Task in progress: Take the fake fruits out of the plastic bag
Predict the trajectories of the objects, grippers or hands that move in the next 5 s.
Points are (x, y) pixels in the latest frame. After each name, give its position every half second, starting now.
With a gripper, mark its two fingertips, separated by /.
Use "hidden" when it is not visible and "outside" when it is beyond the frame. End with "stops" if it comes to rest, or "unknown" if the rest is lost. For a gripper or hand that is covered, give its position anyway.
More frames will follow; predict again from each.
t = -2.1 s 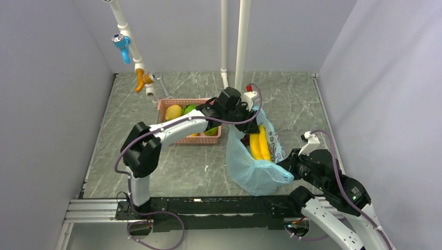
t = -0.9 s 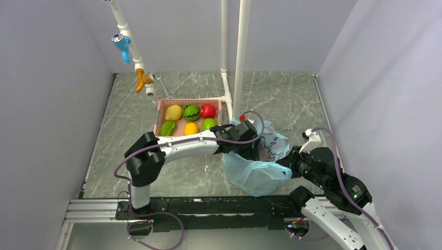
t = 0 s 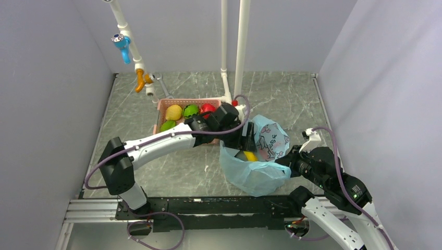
yellow banana bunch: (250, 156) hidden hidden (260, 155) (262, 152) (256, 145) (241, 137) (211, 130) (181, 127) (178, 122) (178, 122)
robot's left gripper: (242, 148)/(256, 151) (243, 161)/(258, 164) (251, 159)/(262, 161) (255, 159)/(260, 161) (260, 154)/(265, 156) (256, 144)/(261, 147) (242, 135)/(246, 139) (204, 121)/(211, 122) (183, 121)/(189, 121) (180, 112)/(186, 113) (180, 112)/(187, 114)

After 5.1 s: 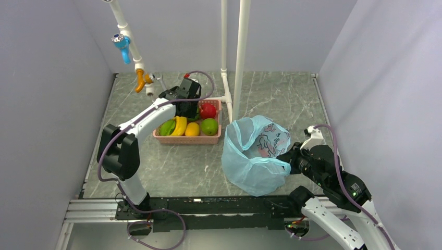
robot's left gripper: (177, 112)/(190, 115) (190, 118)/(202, 120) (229, 132)/(236, 140) (261, 136)/(267, 145) (258, 147)/(264, 154) (245, 140)/(256, 152) (242, 142)/(252, 152) (247, 148)/(247, 149) (252, 144)/(252, 144) (254, 147)/(256, 149) (246, 181)/(248, 184)
robot's right gripper: (278, 157)/(278, 157) (278, 157)/(278, 157) (275, 157)/(275, 157) (274, 158)/(274, 158) (274, 158)/(274, 158) (274, 158)/(274, 158) (274, 158)/(274, 158) (275, 158)/(275, 158) (276, 157)/(276, 157) (275, 159)/(275, 159) (272, 180)/(272, 180)

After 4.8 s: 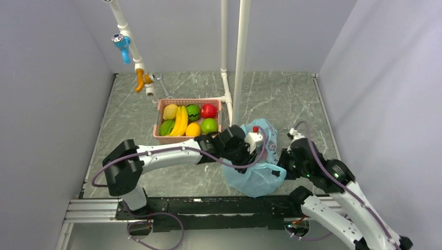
robot's left gripper: (252, 169)/(254, 172) (237, 180)/(241, 185) (239, 168)/(246, 176) (230, 142)/(241, 150) (239, 134)/(253, 146) (229, 134)/(244, 146) (238, 134)/(244, 139) (240, 121)/(240, 121) (236, 130)/(236, 130) (239, 125)/(247, 133) (269, 162)/(271, 166)
robot's right gripper: (273, 172)/(273, 172) (268, 171)/(281, 173) (258, 143)/(271, 142) (255, 185)/(258, 185) (251, 181)/(257, 182) (252, 159)/(260, 161) (257, 152)/(267, 155) (270, 139)/(290, 146) (276, 140)/(298, 148) (276, 142)/(296, 149) (286, 158)/(297, 164)

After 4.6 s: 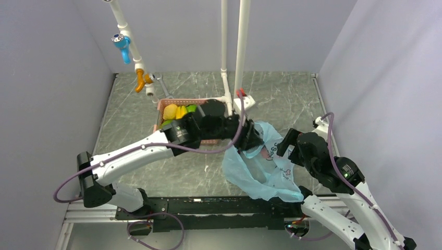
light blue plastic bag: (260, 163) (261, 164) (261, 163) (258, 157) (254, 155) (253, 154) (256, 156) (260, 153) (261, 153) (256, 153) (256, 155)
robot's left gripper: (258, 134)/(263, 142) (266, 164)/(268, 167) (257, 154)/(263, 160) (239, 134)/(253, 146) (236, 132)/(249, 144) (242, 136)/(245, 138) (246, 138)/(249, 140) (249, 153)/(251, 155) (256, 148)/(257, 150) (242, 147)/(252, 157) (247, 147)/(257, 163)
robot's right gripper: (279, 145)/(300, 154) (282, 161)/(294, 167) (275, 162)/(275, 162) (274, 160)/(274, 160) (271, 160)/(271, 160) (271, 159)/(271, 160) (270, 158)/(271, 158) (278, 148)/(278, 148) (274, 151)/(274, 151) (273, 155)/(273, 155) (273, 154)/(273, 154)

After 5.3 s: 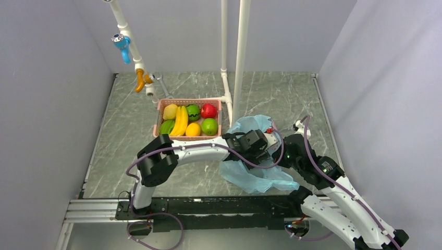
dark red grape bunch: hidden hidden (256, 148) (257, 155) (254, 154) (255, 151) (245, 135) (198, 120) (194, 119) stops
light blue plastic bag: (256, 156) (257, 156) (257, 156) (259, 155) (261, 151) (262, 150) (266, 146) (269, 137) (269, 134) (270, 132) (274, 124)
robot's left gripper: (244, 148)/(253, 163) (246, 151)/(252, 160) (249, 150)/(250, 153) (251, 148)/(253, 151) (252, 149)/(253, 151) (257, 142)/(256, 144) (247, 129)/(248, 131) (198, 110)/(200, 111) (197, 107)/(200, 108) (196, 110)/(206, 115) (190, 103)/(205, 109)
robot's right gripper: (273, 155)/(273, 155) (274, 156)/(274, 156) (274, 155)/(274, 155) (275, 154)/(275, 154) (277, 149)/(277, 149) (278, 149)/(278, 149) (282, 144)/(282, 144) (288, 138)/(288, 138) (290, 133)/(290, 133) (289, 131)/(290, 131) (294, 123)/(294, 123)

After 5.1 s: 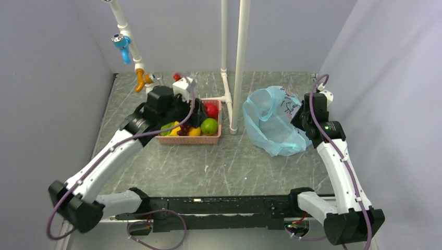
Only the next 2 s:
light blue plastic bag: (275, 122) (283, 105) (285, 96) (292, 93) (293, 93)
robot's left gripper: (190, 109)/(206, 116) (189, 136)/(203, 144) (175, 136)/(190, 146) (135, 129)/(153, 143) (89, 130)/(113, 140)
robot's right gripper: (296, 119)/(297, 119) (300, 99)/(300, 99) (297, 93)/(309, 99) (298, 105)/(319, 111) (318, 114)/(346, 118)

